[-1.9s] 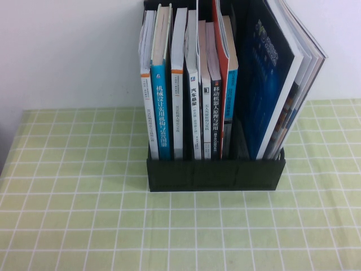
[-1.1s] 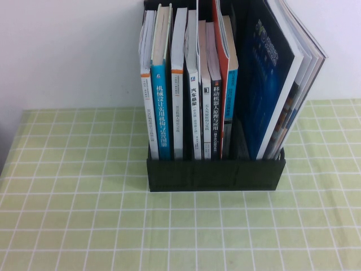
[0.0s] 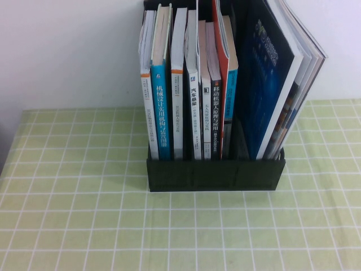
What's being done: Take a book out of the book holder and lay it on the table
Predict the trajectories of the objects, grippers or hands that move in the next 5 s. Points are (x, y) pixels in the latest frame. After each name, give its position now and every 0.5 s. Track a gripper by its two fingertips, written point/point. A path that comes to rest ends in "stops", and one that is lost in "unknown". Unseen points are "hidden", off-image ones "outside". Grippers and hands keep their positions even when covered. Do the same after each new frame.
robot's left gripper: outside outside (114, 49)/(114, 49) (254, 18)/(254, 19) (343, 22)/(343, 22) (327, 41)/(327, 41) (326, 41)/(326, 41) (322, 42)/(322, 42) (314, 41)/(314, 41) stops
robot's right gripper: outside outside outside outside outside (350, 112)/outside (320, 104)/(340, 101) (312, 82)/(331, 79) (321, 72)/(340, 71) (303, 78)/(321, 74) (306, 79)/(324, 75)

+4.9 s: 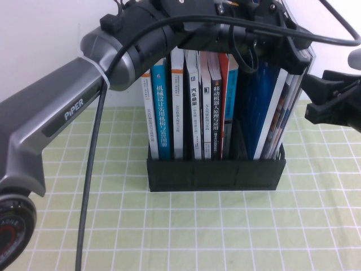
white magazine with portrait cover: (283, 82) (283, 82) (283, 82) (285, 81) (286, 80) (290, 75) (304, 51) (321, 18) (279, 39) (236, 60) (204, 94)
large dark blue book: (262, 82) (259, 82) (257, 82) (254, 82) (248, 81) (246, 81) stops
bundle of thin magazines: (276, 82) (274, 82) (273, 82) (270, 82) (264, 81) stops
robot's left gripper: (314, 41)/(314, 41) (311, 37)/(311, 37) (310, 38)/(310, 38) (302, 36)/(302, 36) (301, 36)/(302, 36) (301, 37)/(301, 38) (293, 13)/(293, 13) outside (144, 42)/(144, 42) (40, 75)/(40, 75) (15, 90)/(15, 90)
robot's right gripper: (305, 80)/(323, 77) (302, 77)/(319, 75) (295, 85)/(311, 82) (310, 76)/(328, 73) (293, 86)/(308, 86) (295, 73)/(297, 73) (322, 21)/(324, 21) outside outside (219, 57)/(219, 55) outside

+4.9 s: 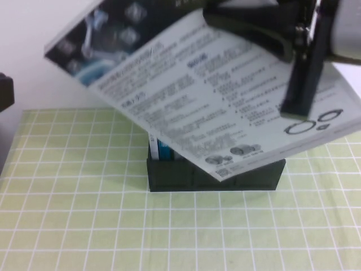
white magazine with portrait cover: (202, 76) (214, 165) (226, 253) (226, 265) (222, 256) (219, 248) (225, 240) (219, 261) (217, 262) (216, 261) (216, 259)
bundle of thin magazines: (262, 81) (264, 81) (265, 81) (266, 81) (267, 81) (267, 81) (267, 81) (270, 81) (279, 80) stops
robot's left gripper: (14, 86)/(14, 86) (16, 94)/(16, 94) (16, 94)/(16, 94) (19, 101)/(19, 101) (25, 109)/(25, 109) (34, 127)/(34, 127) (34, 127)/(34, 127) (33, 133)/(33, 133) (0, 149)/(1, 149) outside outside
robot's right gripper: outside outside (262, 203)/(262, 201) (247, 171)/(247, 169) (194, 202)/(195, 201) (174, 264)/(174, 262) (170, 242)/(171, 236) outside/(112, 244) outside outside outside

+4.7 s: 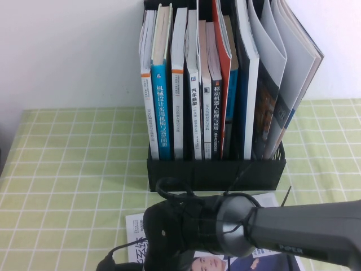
robot's left gripper: outside outside outside outside (29, 270)/(30, 270) outside (25, 270)/(25, 270) outside stops
robot's right gripper: outside outside (124, 251)/(124, 251) outside outside outside outside outside outside outside outside

